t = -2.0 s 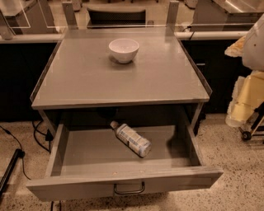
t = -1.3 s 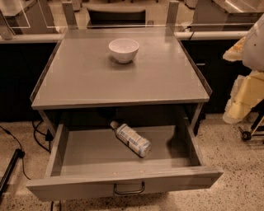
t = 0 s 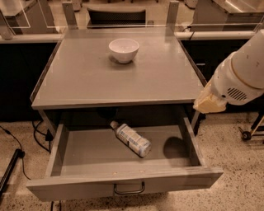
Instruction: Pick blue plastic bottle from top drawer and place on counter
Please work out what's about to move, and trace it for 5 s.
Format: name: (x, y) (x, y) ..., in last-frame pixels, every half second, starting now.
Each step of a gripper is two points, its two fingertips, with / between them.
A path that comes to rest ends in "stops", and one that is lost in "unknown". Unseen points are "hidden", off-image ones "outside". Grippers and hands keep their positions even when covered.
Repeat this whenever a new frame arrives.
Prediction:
robot gripper with yellow fingers: (196, 109)/(194, 106) (195, 111)/(194, 108) (193, 118)/(191, 115) (180, 124)/(179, 121) (169, 129)/(168, 127) (160, 133)/(159, 131) (157, 138)/(156, 136) (152, 143)/(152, 141) (146, 145)/(146, 143) (140, 147)/(141, 144) (137, 147)/(139, 145)

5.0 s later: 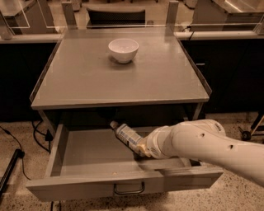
plastic bottle with blue and white label: (132, 140) (132, 140) (132, 140) (132, 140) (132, 140) (132, 140) (132, 140) (131, 139) (130, 135) (130, 128) (130, 121)
robot gripper with yellow fingers: (137, 147)/(139, 145) (130, 153)/(144, 138) (132, 150)/(142, 139) (130, 153)/(144, 138) (129, 156)/(146, 137) (128, 157)/(147, 137) (131, 154)/(144, 140) (131, 153)/(143, 140) (133, 148)/(143, 135) (136, 141)/(145, 126) (139, 134)/(146, 117)

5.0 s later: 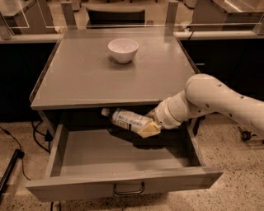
plastic bottle with blue and white label: (130, 121) (129, 122) (127, 124) (132, 125) (138, 122) (142, 106) (146, 89) (147, 86) (147, 82) (145, 82) (143, 83)
robot gripper with yellow fingers: (139, 134)/(146, 117) (138, 135)/(145, 117) (138, 137)/(144, 118) (145, 138)/(149, 118) (154, 136)/(156, 114) (159, 119)/(161, 97) (165, 102)/(166, 80) (163, 98)/(165, 78) (161, 94)/(165, 75) (159, 95)/(163, 76) (156, 96)/(162, 77)

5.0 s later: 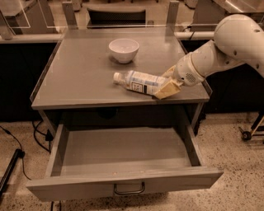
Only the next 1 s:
robot gripper with yellow fingers: (156, 96)/(162, 77) (154, 100)/(164, 71) (153, 104)/(166, 65)

